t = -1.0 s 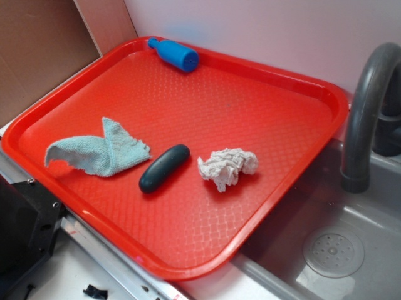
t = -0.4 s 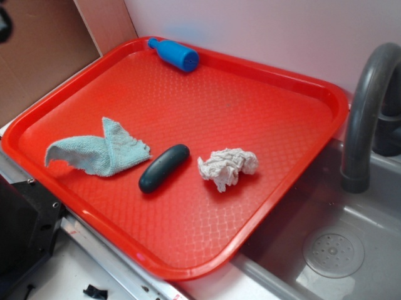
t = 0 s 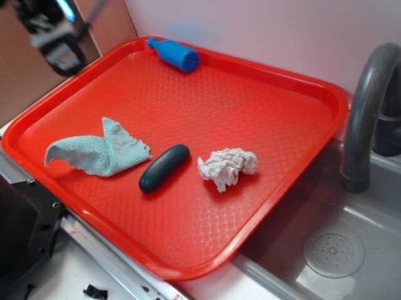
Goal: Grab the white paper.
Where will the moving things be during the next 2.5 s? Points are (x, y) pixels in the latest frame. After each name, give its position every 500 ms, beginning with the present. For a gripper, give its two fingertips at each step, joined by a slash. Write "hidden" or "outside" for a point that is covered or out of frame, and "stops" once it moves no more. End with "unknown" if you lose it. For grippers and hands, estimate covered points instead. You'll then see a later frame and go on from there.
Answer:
crumpled white paper: (227, 167) (227, 167) (227, 168) (227, 169) (224, 172) (167, 102)
robot's right gripper: (73, 22)/(83, 55) (190, 73)/(190, 112) (235, 143)/(234, 184) (245, 163)/(243, 205) (238, 169)/(238, 192) (193, 116)/(198, 130)

